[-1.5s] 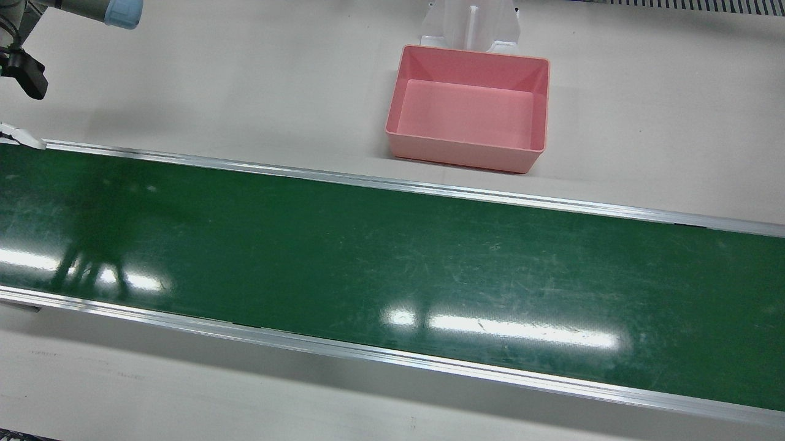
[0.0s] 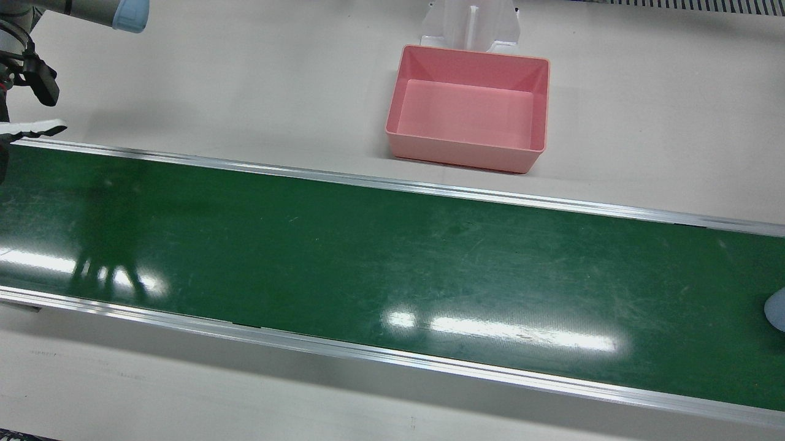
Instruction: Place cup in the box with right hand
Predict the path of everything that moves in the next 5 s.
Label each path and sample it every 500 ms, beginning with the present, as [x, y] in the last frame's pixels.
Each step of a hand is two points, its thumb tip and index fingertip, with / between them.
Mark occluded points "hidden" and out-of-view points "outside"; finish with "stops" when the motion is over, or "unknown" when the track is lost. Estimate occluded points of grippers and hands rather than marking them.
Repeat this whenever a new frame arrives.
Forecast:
light blue cup: [784, 307] [713, 292] [640, 277] [565, 264] [483, 253] [401, 242] [323, 232] [252, 223] [181, 214] [121, 203] [75, 190]
robot hand: [66, 124]/[0, 218] [69, 132]/[10, 227] [73, 140]/[19, 235] [75, 146]/[26, 241] [76, 147]/[28, 241] [78, 148]/[30, 240] [83, 148]/[36, 241] [94, 149]/[50, 245] [106, 149]/[64, 248] [112, 156]/[79, 244] [115, 168]/[96, 231]

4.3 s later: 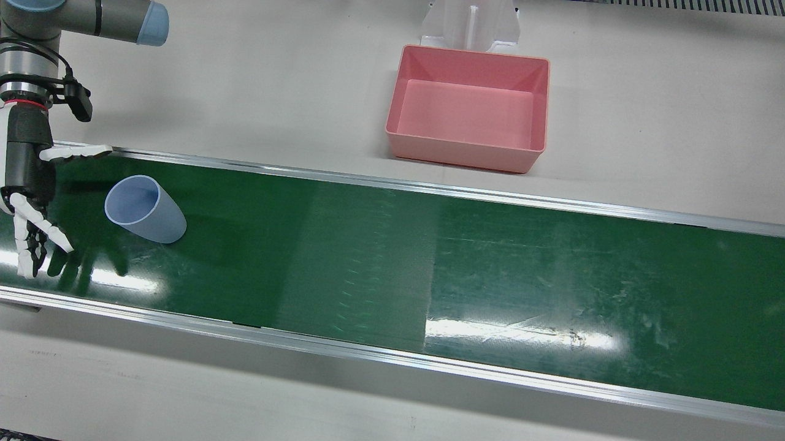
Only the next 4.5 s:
light blue cup: [145, 209] [96, 197] [97, 166] [139, 120] [182, 74] [267, 78] [359, 90] [433, 101] [430, 109] [426, 117]
robot hand: [112, 149]/[71, 250] [113, 163]/[87, 238] [137, 145]/[123, 206] [180, 100]/[176, 157] [222, 55]/[228, 108] [312, 38]/[314, 89] [410, 26]/[405, 74] [458, 25]/[446, 74] [290, 70]/[266, 133] [122, 116]/[87, 192]

